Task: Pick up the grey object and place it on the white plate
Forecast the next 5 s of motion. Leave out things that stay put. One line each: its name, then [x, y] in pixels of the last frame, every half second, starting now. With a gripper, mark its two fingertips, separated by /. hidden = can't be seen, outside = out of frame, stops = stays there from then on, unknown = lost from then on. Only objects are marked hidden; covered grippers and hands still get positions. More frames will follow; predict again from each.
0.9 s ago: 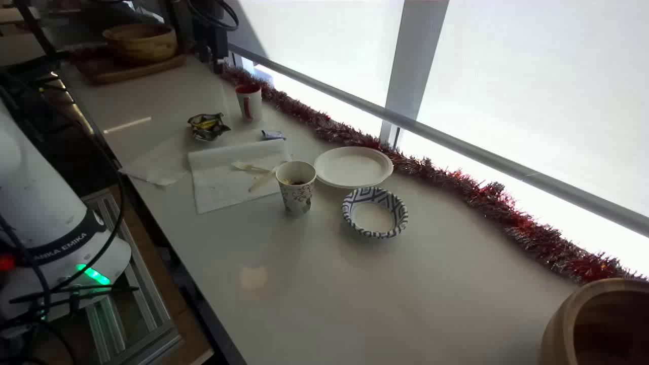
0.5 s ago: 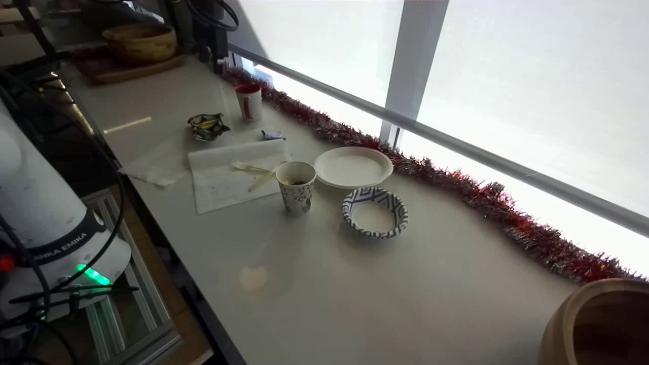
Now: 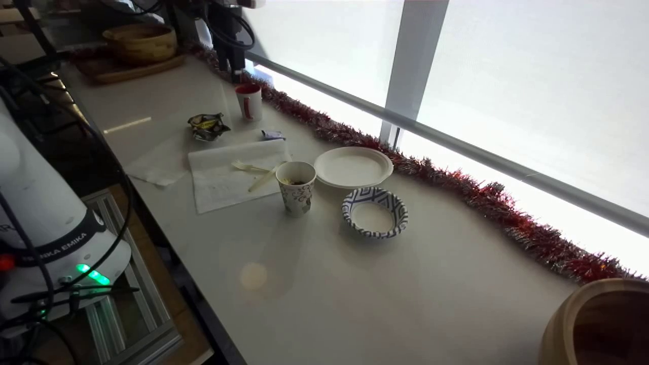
small grey packet: [273, 135] [273, 135] [273, 135] [273, 135] [275, 131] [279, 112] [306, 108] [334, 130] [345, 146] [351, 158] [352, 161]
gripper: [237, 83]/[226, 71] [259, 111]/[251, 99] [266, 129]/[259, 116] [268, 139]/[263, 129] [269, 138]/[267, 134] [268, 118]/[268, 118] [298, 108]/[298, 107] [325, 130]/[325, 129] [338, 148]/[338, 147] [348, 157]/[348, 157] [342, 164]/[346, 161]

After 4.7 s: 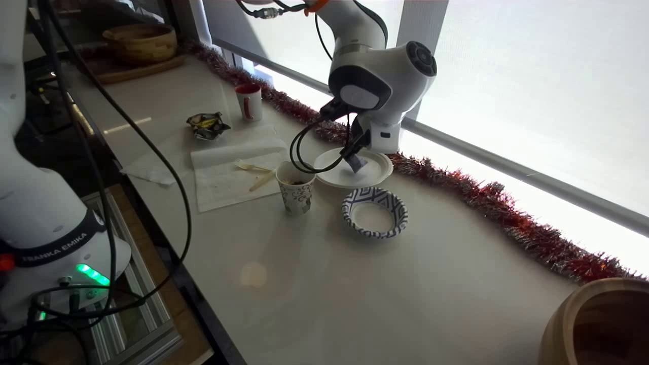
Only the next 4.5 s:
gripper: [345, 160]/[346, 160] [346, 165]/[354, 158] [362, 175]/[385, 160] [370, 177]/[399, 163] [381, 181]/[412, 168] [389, 177]/[422, 167] [385, 180]/[417, 170] [377, 169]/[408, 160] [367, 139]/[396, 123] [342, 115]/[370, 101]

